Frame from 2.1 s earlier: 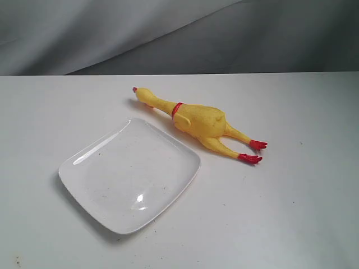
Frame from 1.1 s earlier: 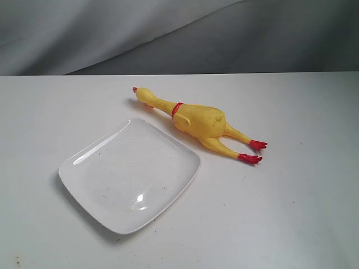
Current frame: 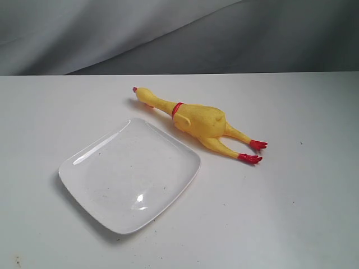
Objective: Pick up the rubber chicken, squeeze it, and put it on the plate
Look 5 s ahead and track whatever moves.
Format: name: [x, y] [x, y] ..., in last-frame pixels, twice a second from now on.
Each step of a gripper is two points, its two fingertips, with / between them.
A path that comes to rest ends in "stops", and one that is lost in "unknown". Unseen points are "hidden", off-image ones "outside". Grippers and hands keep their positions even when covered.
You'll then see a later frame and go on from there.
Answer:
yellow rubber chicken: [196, 121] [196, 121] [196, 121] [196, 121] [196, 121] [196, 121] [203, 112] [217, 83] [211, 58] [188, 111] [179, 111]
robot's right gripper: outside outside [349, 44]/[349, 44] [284, 125]/[288, 122] [244, 125]/[259, 111] [232, 141]/[244, 128] [237, 137]/[240, 133] [267, 71]/[271, 66] [303, 29]/[307, 23] [274, 88]/[277, 81] [263, 86]/[266, 80]

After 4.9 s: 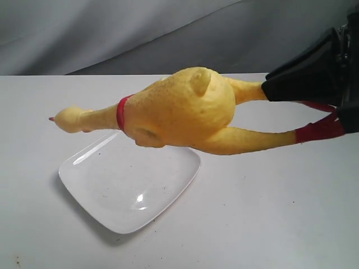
yellow rubber chicken: [182, 112] [167, 106] [162, 98] [158, 99] [151, 100] [146, 101] [151, 106] [148, 106] stops
robot's left gripper: outside outside outside [50, 125]/[73, 214] [68, 76]/[94, 159] [103, 70]/[124, 144] [121, 101]/[128, 128] [115, 85]/[132, 142] [115, 86]/[131, 132] [120, 102]/[129, 131] [109, 73]/[135, 138]
robot's right gripper: [267, 90]/[269, 84] [257, 86]/[259, 80] [248, 83]/[251, 79] [231, 93]/[234, 91] [227, 95]/[230, 93] [224, 95]/[226, 93] stops

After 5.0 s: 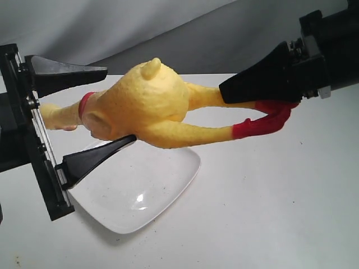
yellow rubber chicken: [148, 107] [150, 112] [150, 111] [149, 109] [147, 104] [141, 112] [129, 157] [149, 154] stops
white square plate: [130, 174] [130, 174] [130, 174] [130, 174] [130, 174] [130, 174] [132, 174] [144, 173] stops
robot's left gripper: [109, 73]/[135, 138] [122, 108]/[129, 131] [112, 81]/[135, 141] [122, 111]/[130, 135] [106, 75]/[132, 134] outside/[5, 42] outside/[4, 41] outside/[3, 40] outside outside outside
robot's right gripper: [222, 94]/[225, 93] [223, 94]/[225, 92] [223, 94]/[225, 92] [223, 94]/[225, 93] [223, 93]/[225, 91] [189, 114]/[191, 113] [180, 142]/[182, 140] [195, 152]/[212, 142] [237, 71]/[237, 71] outside outside

